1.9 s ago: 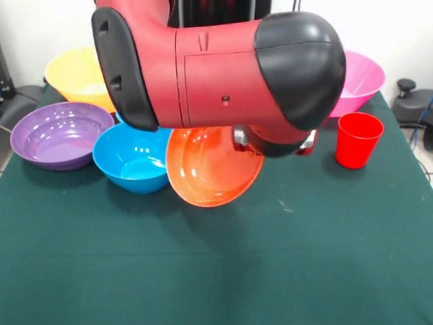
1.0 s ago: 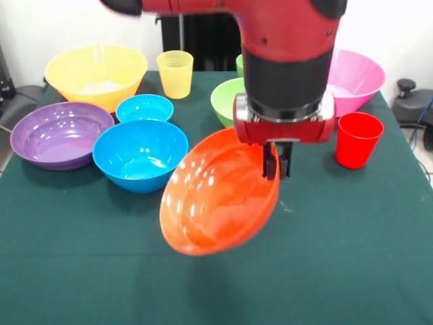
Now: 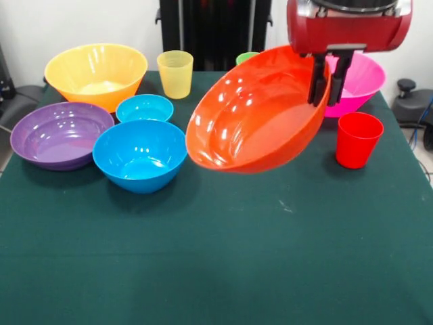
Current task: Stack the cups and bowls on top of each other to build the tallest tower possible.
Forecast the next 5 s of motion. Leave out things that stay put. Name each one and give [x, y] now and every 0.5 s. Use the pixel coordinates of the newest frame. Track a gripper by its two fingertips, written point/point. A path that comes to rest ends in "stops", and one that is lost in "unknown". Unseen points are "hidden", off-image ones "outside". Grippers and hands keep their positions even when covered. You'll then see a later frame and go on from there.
shallow orange bowl: [259, 110] [254, 117] [233, 171] [216, 194] [234, 202] [250, 202] [248, 150] [217, 48] [215, 13] [209, 3] [189, 14]
gripper: [326, 110]/[326, 110] [327, 104]/[327, 104] [313, 149]/[313, 149] [285, 197]/[285, 197] [291, 206]/[291, 206] [320, 204]/[320, 204] [323, 174]/[323, 174] [296, 54]/[296, 54] outside outside outside

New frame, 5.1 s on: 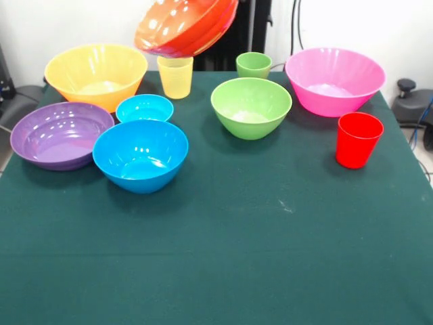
shallow orange bowl: [187, 15] [177, 16] [160, 17] [141, 21] [137, 35] [143, 69] [150, 82] [148, 84] [144, 93] [137, 114] [128, 121]
gripper: outside [227, 6]/[227, 6] [210, 6]/[210, 6] [187, 10]/[187, 10] [181, 25]/[181, 25] [186, 62]/[186, 62] [192, 72]/[192, 72] [188, 74]/[188, 74] [187, 83]/[187, 83] [181, 104]/[181, 104] [172, 112]/[172, 112]

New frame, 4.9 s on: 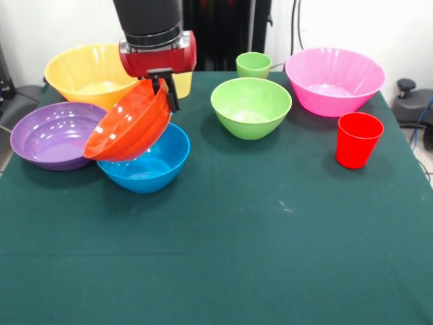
shallow orange bowl: [129, 121] [124, 123] [136, 137] [141, 143] stops
gripper: [173, 112]/[173, 112] [168, 112]/[168, 112] [176, 112]/[159, 113] [186, 108]/[160, 110] [192, 98]/[166, 101] [194, 65]/[164, 66] [185, 15]/[150, 14] outside outside outside [217, 2]/[180, 2]

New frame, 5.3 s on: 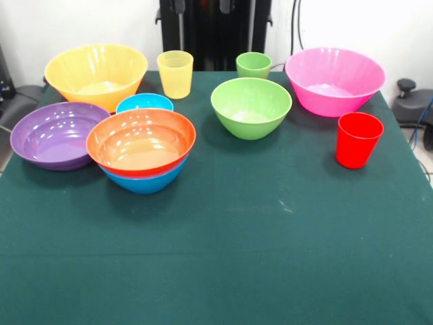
gripper: [224, 10]/[188, 10] [233, 26]/[198, 28] [236, 35]/[202, 37] [238, 42]/[203, 44] [245, 52]/[212, 54] [249, 78]/[217, 82] [251, 92]/[220, 96] [251, 94]/[221, 98] [245, 94]/[215, 98] [227, 93]/[197, 97] [229, 95]/[199, 99]

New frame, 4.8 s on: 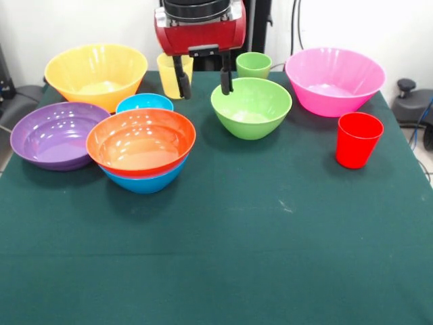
gripper: [226, 94]/[195, 97] [238, 105]/[209, 109] [251, 116]/[222, 121] [251, 117]/[223, 122] [248, 118]/[220, 123] [245, 125]/[219, 130] [243, 133]/[217, 138] [242, 126]/[216, 130] [236, 91]/[207, 94] [242, 102]/[212, 106] [267, 136]/[238, 140]

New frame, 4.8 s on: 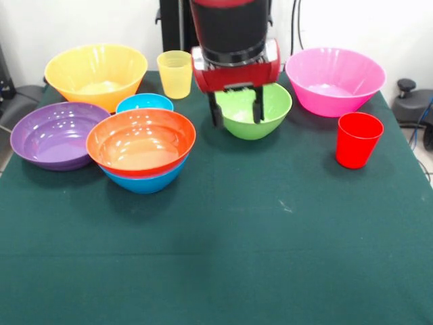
gripper: [258, 124]/[229, 128] [280, 153]/[251, 157] [279, 155]/[250, 158] [254, 113]/[221, 115] [226, 69]/[191, 70] [207, 57]/[175, 58] [221, 58]/[191, 60] [225, 56]/[197, 58] [232, 77]/[205, 80] [236, 84]/[209, 87] [234, 84]/[207, 87]

